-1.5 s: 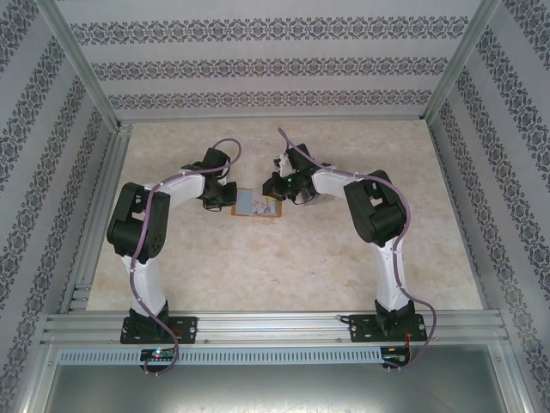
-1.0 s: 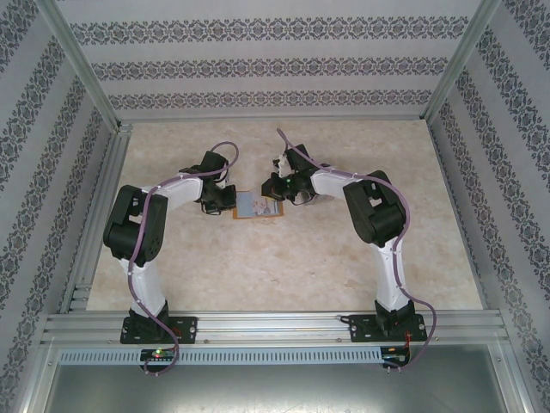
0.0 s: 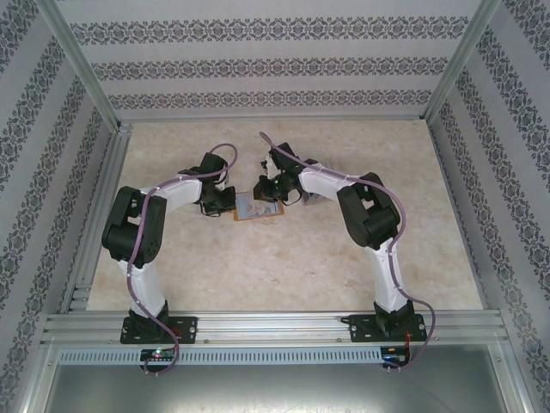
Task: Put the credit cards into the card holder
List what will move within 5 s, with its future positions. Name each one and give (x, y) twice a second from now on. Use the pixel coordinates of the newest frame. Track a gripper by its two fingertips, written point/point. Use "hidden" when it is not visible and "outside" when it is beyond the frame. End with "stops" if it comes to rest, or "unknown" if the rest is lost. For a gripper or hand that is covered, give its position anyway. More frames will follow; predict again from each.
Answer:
robot's left gripper: (232, 209)/(233, 209) (232, 209)/(233, 209) (232, 209)/(233, 209) (232, 209)/(233, 209) (232, 209)/(233, 209) (232, 209)/(233, 209) (232, 203)/(232, 203) (237, 196)/(237, 196) (237, 191)/(237, 191) (240, 187)/(240, 187) (240, 186)/(240, 185)
robot's right gripper: (255, 199)/(256, 199) (252, 200)/(257, 201) (259, 200)/(263, 200) (257, 197)/(260, 197) (252, 203)/(255, 203) (254, 203)/(257, 203) (254, 200)/(259, 200) (245, 201)/(254, 201) stops

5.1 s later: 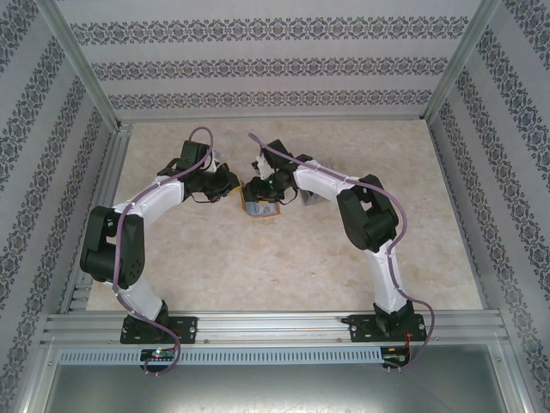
robot's left gripper: (240, 186)/(240, 185) (236, 188)/(236, 188) (235, 186)/(236, 186) (236, 188)/(236, 188) (236, 188)/(236, 188) (236, 189)/(236, 189) (236, 191)/(236, 191) (232, 212)/(232, 212) stops
robot's right gripper: (247, 200)/(257, 201) (252, 198)/(263, 199) (257, 196)/(269, 196) (256, 194)/(268, 193) (249, 197)/(262, 196) (253, 201)/(265, 200) (253, 204)/(266, 202) (258, 205)/(270, 203) (262, 203)/(275, 201) (256, 206)/(269, 204) (238, 208)/(249, 208)

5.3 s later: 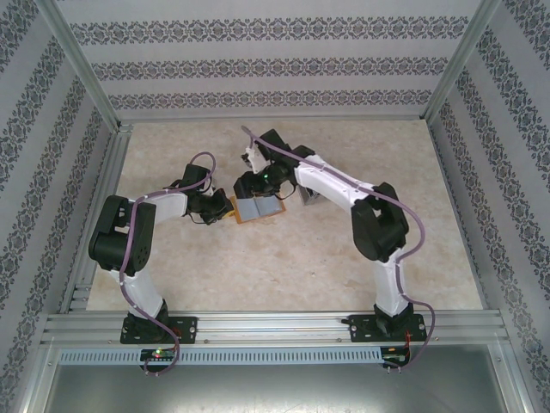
robot's left gripper: (233, 211)/(233, 211) (233, 210)/(233, 210) (233, 210)/(233, 210) (233, 210)/(233, 209) (233, 210)/(234, 209) (232, 210)/(235, 208) (223, 192)/(231, 187) (241, 171)/(249, 166) (288, 171)/(297, 167) (301, 187)/(309, 183) (302, 188)/(310, 184)
robot's right gripper: (238, 196)/(249, 195) (264, 200)/(276, 199) (264, 203)/(276, 203) (258, 204)/(271, 203) (238, 204)/(249, 203) (237, 200)/(249, 200) (279, 171)/(291, 173) (324, 166)/(337, 170) (323, 169)/(336, 173) (317, 172)/(330, 175) (317, 172)/(329, 175)

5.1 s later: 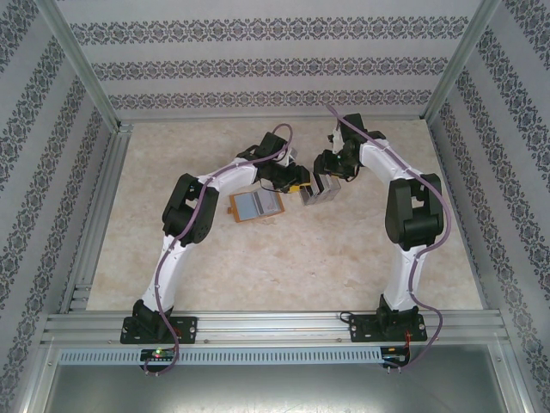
orange credit card: hidden hidden (327, 177) (330, 172) (325, 167) (318, 162) (311, 156) (306, 156) (302, 157) (299, 157) (298, 159)
robot's left gripper: (302, 188)/(310, 183) (302, 187)/(310, 183) (302, 187)/(310, 183) (301, 187)/(310, 183) (300, 184)/(308, 180) (288, 172)/(295, 168) (288, 163)/(293, 159) (289, 160)/(292, 156) (291, 157)/(293, 154) stops
robot's right gripper: (317, 172)/(329, 175) (318, 170)/(327, 173) (326, 169)/(328, 170) (330, 167)/(331, 167) (334, 165)/(334, 165) (335, 157)/(335, 157) (316, 153)/(317, 153) (311, 154)/(311, 154) (307, 153)/(307, 153) (304, 154)/(305, 154) (302, 157)/(302, 158)

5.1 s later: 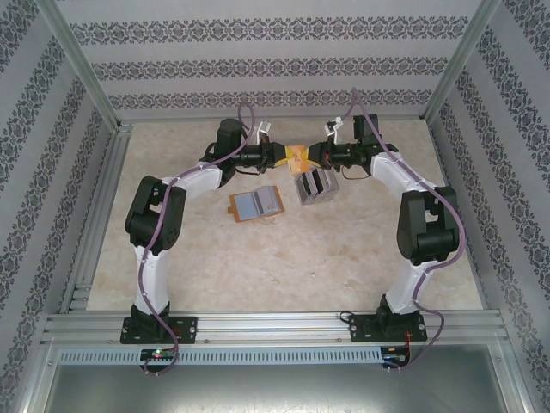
orange credit card: (298, 159) (298, 160) (289, 176) (274, 186) (259, 194) (249, 199) (249, 199) (251, 198) (254, 198) (257, 197) (259, 198)
robot's left gripper: (293, 155)/(293, 155) (293, 155)/(293, 155) (286, 173)/(286, 173) (263, 179)/(264, 179) (247, 194)/(248, 194) (245, 198)/(245, 198) (245, 199)/(245, 199) (249, 191)/(249, 191) (251, 194)/(251, 194) (254, 194)/(254, 193) (256, 195)/(257, 195)
robot's right gripper: (302, 158)/(302, 158) (302, 158)/(303, 159) (300, 168)/(304, 170) (290, 182)/(295, 184) (261, 198)/(265, 199) (263, 194)/(267, 195) (271, 195)/(275, 196) stops

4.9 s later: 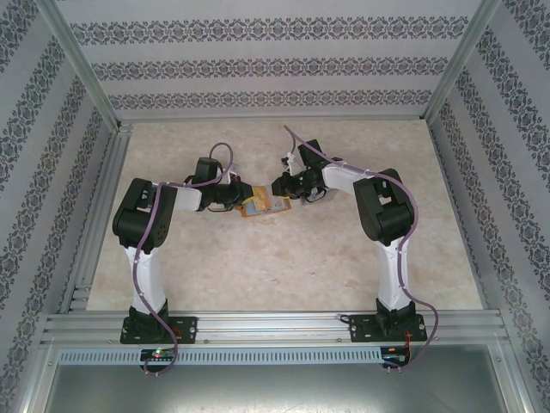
orange credit card: (259, 198) (259, 200) (259, 204) (259, 204) (259, 205) (259, 204) (261, 202) (263, 200) (265, 198) (269, 196) (270, 196)

